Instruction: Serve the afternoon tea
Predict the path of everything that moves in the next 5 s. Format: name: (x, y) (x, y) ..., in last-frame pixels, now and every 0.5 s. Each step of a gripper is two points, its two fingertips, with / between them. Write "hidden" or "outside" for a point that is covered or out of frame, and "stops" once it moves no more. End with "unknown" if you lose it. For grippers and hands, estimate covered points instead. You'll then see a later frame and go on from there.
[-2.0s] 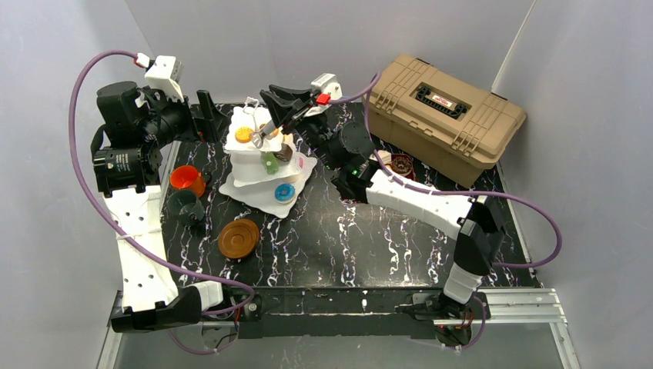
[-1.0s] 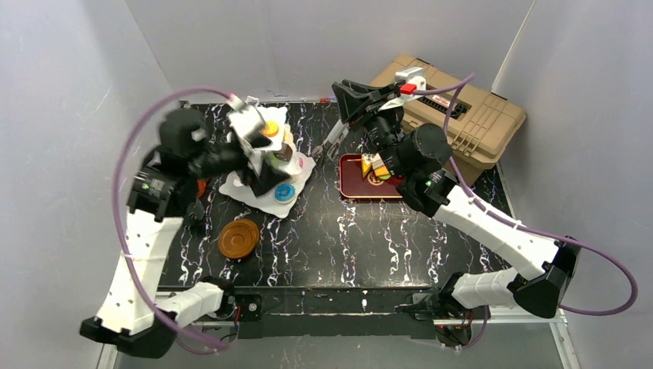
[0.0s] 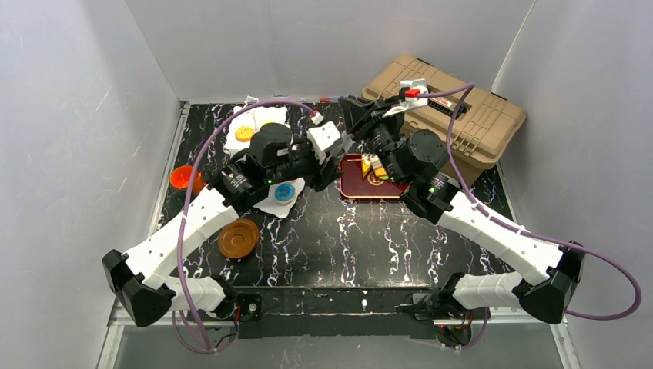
metal serving tongs: (342, 146) (337, 138) (336, 137) (336, 139) (347, 135) (355, 143) (364, 151) (373, 160) (375, 160) (377, 160) (371, 159)
white sandwich triangle: (377, 161) (377, 161) hidden hidden (377, 161) (377, 161) (377, 161) (377, 161) (376, 162) (374, 163) (364, 166)
robot's left gripper: (334, 156)/(344, 172) (330, 155)/(334, 161) (328, 155)/(333, 160) (327, 153)/(331, 158) (321, 140)/(342, 168) (289, 127)/(317, 153) (251, 141)/(282, 157) (241, 144)/(272, 155) stops
robot's right gripper: (342, 97)/(348, 96) (333, 104)/(363, 102) (324, 126)/(352, 121) (320, 136)/(339, 132) (338, 126)/(348, 125) (365, 130)/(376, 128) (366, 128)/(379, 125) (369, 129)/(387, 127) (369, 127)/(386, 125) (377, 133)/(384, 132) (370, 137)/(378, 135)

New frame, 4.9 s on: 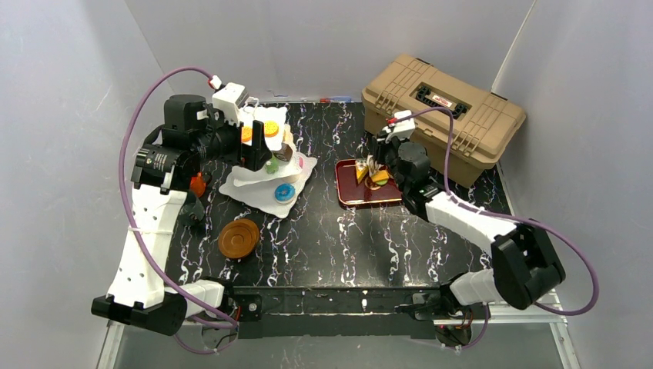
metal serving tongs: (377, 160) (351, 157) (320, 169) (291, 180) (295, 187) (300, 195) (308, 218) (308, 218) (308, 218) (309, 213) (310, 210)
white sandwich triangle: (370, 165) (336, 168) (298, 181) (263, 194) stops
robot's left gripper: (240, 142)/(271, 153) (236, 138)/(268, 149) (221, 127)/(255, 134) (220, 127)/(253, 134) (220, 130)/(252, 136) (220, 130)/(253, 136) (224, 131)/(255, 139) (241, 156)/(265, 173) (244, 159)/(266, 180) (252, 175)/(268, 204) (277, 205)/(275, 245)
robot's right gripper: (374, 136)/(381, 135) (346, 142)/(353, 139) (295, 175)/(301, 171) (275, 172)/(281, 168) (270, 177)/(279, 170) (281, 168)/(286, 164) (297, 177)/(305, 171) (318, 205)/(324, 198) (316, 219)/(320, 213) (321, 206)/(321, 206) (338, 222)/(338, 222)

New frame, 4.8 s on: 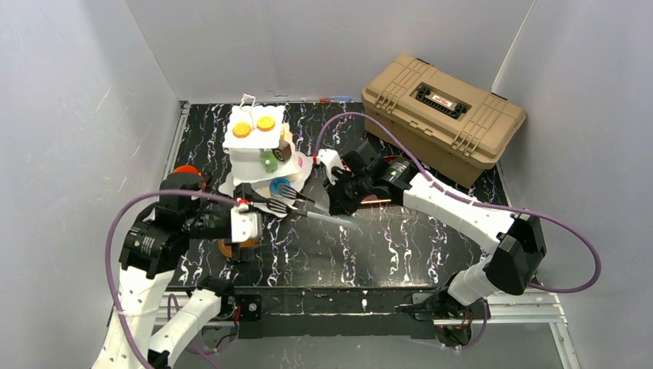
metal serving tongs: (310, 210) (311, 209) (311, 209) (304, 218) (288, 238) (280, 248) (280, 248) (287, 248) (309, 244) (325, 211) (333, 194)
robot's left gripper: (270, 200)/(273, 242) (299, 208)/(289, 239) (295, 194)/(294, 203) (302, 197)/(304, 206) (320, 194)/(320, 195) (292, 193)/(304, 208) (256, 181)/(274, 193) (250, 180)/(272, 195) (263, 188)/(283, 203) (305, 203)/(319, 222) (320, 194)/(334, 209)
robot's right gripper: (330, 212)/(330, 212) (326, 214)/(326, 214) (325, 211)/(325, 211) (323, 185)/(345, 174) (372, 138)/(398, 135) (342, 190)/(368, 189) (294, 226)/(321, 223) (291, 229)/(306, 228) (317, 213)/(317, 213) (349, 177)/(349, 177) (348, 173)/(348, 173)

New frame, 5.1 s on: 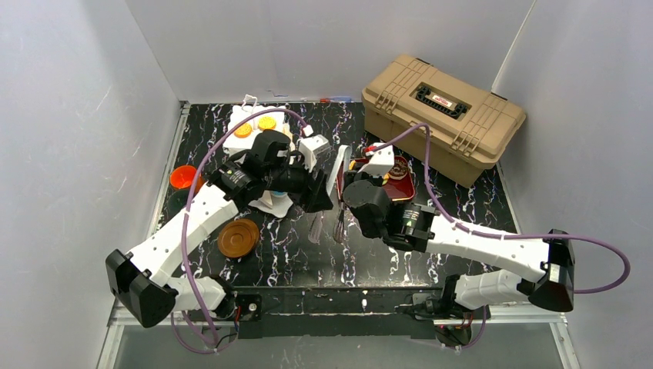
metal serving tongs: (333, 194) (329, 191) (329, 190) (326, 187) (330, 182) (354, 166) (357, 160) (354, 160) (352, 161) (350, 153) (344, 129)
yellow cake wedge: (352, 171) (352, 171) hidden hidden hidden (352, 173) (351, 174) (350, 174) hidden hidden (333, 147)
robot's left gripper: (322, 195)/(333, 206) (325, 199)/(328, 203) (324, 197)/(326, 202) (320, 193)/(323, 198) (316, 181)/(330, 203) (279, 150)/(303, 170) (258, 149)/(284, 163) (258, 150)/(283, 163) (255, 151)/(281, 165) (252, 149)/(278, 163) (218, 123)/(248, 129)
robot's right gripper: (347, 173)/(347, 173) (337, 177)/(356, 179) (323, 178)/(345, 178) (321, 179)/(335, 180) (326, 175)/(337, 175) (350, 156)/(365, 155) (355, 147)/(369, 147) (351, 145)/(368, 147) (350, 143)/(365, 145) (351, 142)/(364, 143) (350, 122)/(364, 122)

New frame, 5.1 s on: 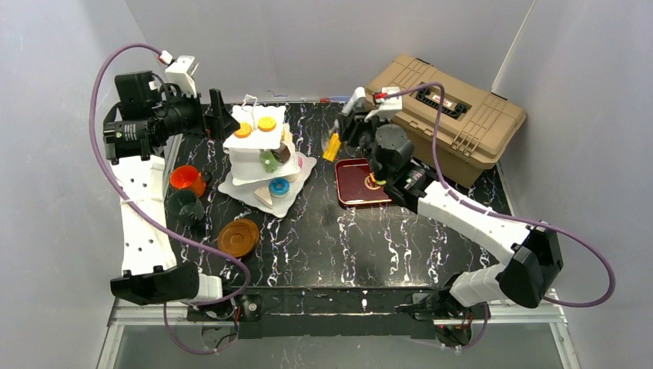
metal serving tongs: (343, 122) (294, 104) (272, 132) (256, 159) (251, 163) (258, 155) (267, 162) (265, 169) (270, 170) (275, 173) (323, 191)
yellow cake wedge: (333, 147) (286, 132) (269, 159) (257, 179) (251, 178) (251, 166) (253, 167) (244, 161) (246, 163) (251, 165) (251, 165)
robot's left gripper: (211, 120)/(240, 124) (205, 124)/(233, 126) (204, 127)/(232, 130) (203, 127)/(231, 130) (200, 127)/(228, 130) (202, 128)/(229, 131) (204, 131)/(231, 133) (205, 130)/(231, 132) (206, 129)/(232, 131) (209, 128)/(234, 131) (232, 92)/(253, 100)
robot's right gripper: (339, 114)/(353, 113) (282, 86)/(297, 82) (268, 119)/(283, 114) (248, 152)/(261, 145) (244, 156)/(257, 148) (257, 142)/(272, 139) (261, 144)/(279, 142) (268, 144)/(278, 143) (273, 143)/(282, 142) (282, 141)/(291, 140) (337, 158)/(346, 157)

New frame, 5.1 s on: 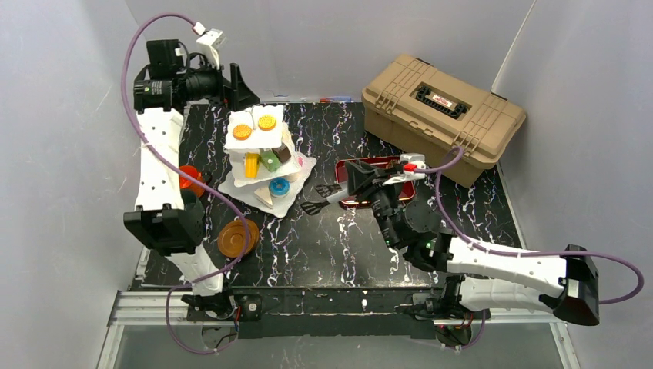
metal serving tongs: (337, 196) (351, 196) (364, 197) (371, 196) (377, 198) stops
white three-tier stand: (264, 161) (267, 161) (269, 160) (272, 158) (279, 158) stops
yellow round biscuit: (266, 122) (271, 121) (275, 119) (273, 115) stops
orange round biscuit: (242, 132) (248, 133) (254, 134) (258, 134) (262, 132) (262, 133) (262, 133) (262, 133) (262, 133) (263, 133) (259, 128)
yellow cake wedge: (251, 165) (256, 165) (261, 165) (268, 164) stops
white sandwich triangle: (263, 197) (266, 196) (271, 195) (283, 192) stops
blue donut: (280, 187) (281, 186) (284, 184) (292, 179) stops
green roll cake: (269, 160) (274, 160) (278, 159) (283, 154) stops
brown roll cake: (282, 152) (286, 152) (290, 151) (292, 144) stops
robot's left gripper: (240, 91)/(259, 99) (259, 98)/(260, 98) (266, 99)/(268, 99) (266, 95)/(267, 95) (252, 88)/(279, 88) (248, 85)/(279, 106) (257, 89)/(270, 112) (257, 86)/(269, 110) (263, 103)/(279, 112) (271, 102)/(275, 103) (261, 94)/(263, 94)
robot's right gripper: (347, 161)/(356, 160) (363, 160)/(373, 160) (372, 165)/(381, 165) (379, 165)/(389, 165) (385, 167)/(395, 167) (387, 166)/(397, 167) (388, 166)/(398, 168) (389, 166)/(399, 167) (388, 167)/(398, 168) (390, 167)/(400, 168) (394, 166)/(403, 167)

